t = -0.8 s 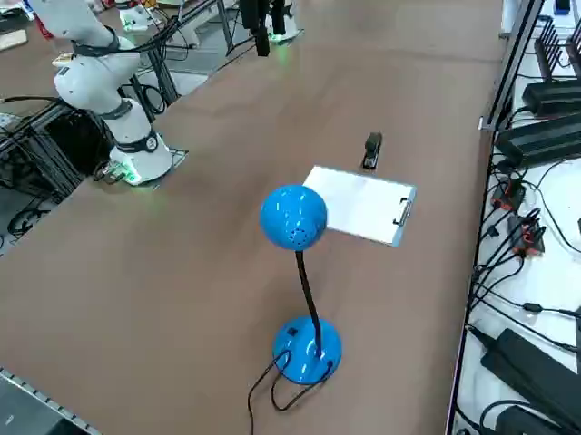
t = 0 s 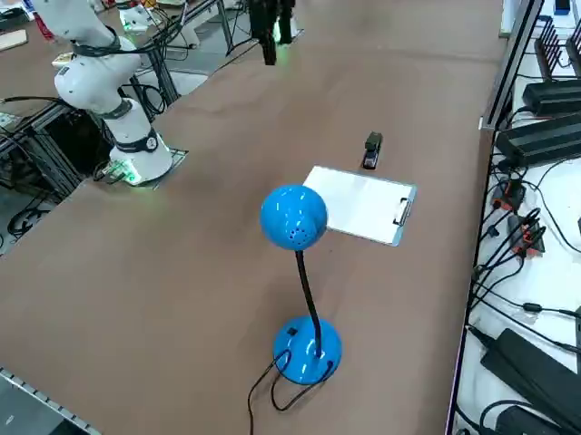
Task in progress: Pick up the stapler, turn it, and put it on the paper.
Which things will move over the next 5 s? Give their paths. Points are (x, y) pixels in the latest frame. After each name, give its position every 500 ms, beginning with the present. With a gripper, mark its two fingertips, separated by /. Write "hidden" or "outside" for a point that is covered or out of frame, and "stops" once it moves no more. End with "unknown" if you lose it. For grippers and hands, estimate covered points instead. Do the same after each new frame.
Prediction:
gripper: (272, 65)/(288, 44) (307, 89)/(327, 70) (336, 104)/(364, 92) (354, 117)/(386, 115) (359, 125)/(389, 130) (361, 130)/(391, 134) (360, 138)/(389, 142) (363, 142)/(389, 145) (365, 145)/(386, 146) (369, 147)/(382, 148) (374, 143)/(387, 143)

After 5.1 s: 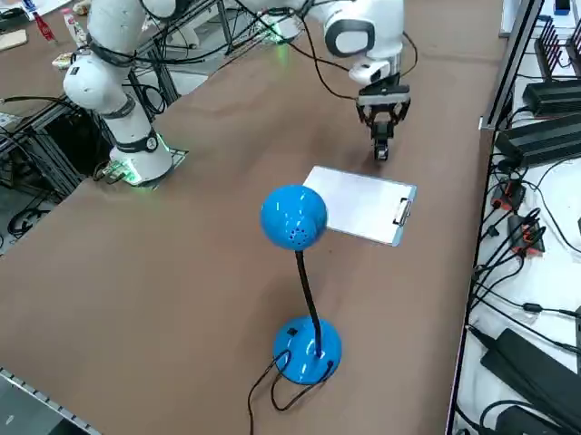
black stapler: (381, 141) (370, 140) (359, 139) (353, 155) (348, 171) (345, 182) (344, 186) stops
gripper: (376, 138)/(390, 137) (369, 124)/(383, 121) (358, 136)/(368, 131) (356, 157)/(362, 149) (346, 179)/(350, 170) (348, 185)/(352, 176) (346, 189)/(351, 180) (346, 190)/(349, 181) (345, 192)/(349, 182) (348, 192)/(355, 171) (357, 155)/(364, 132)

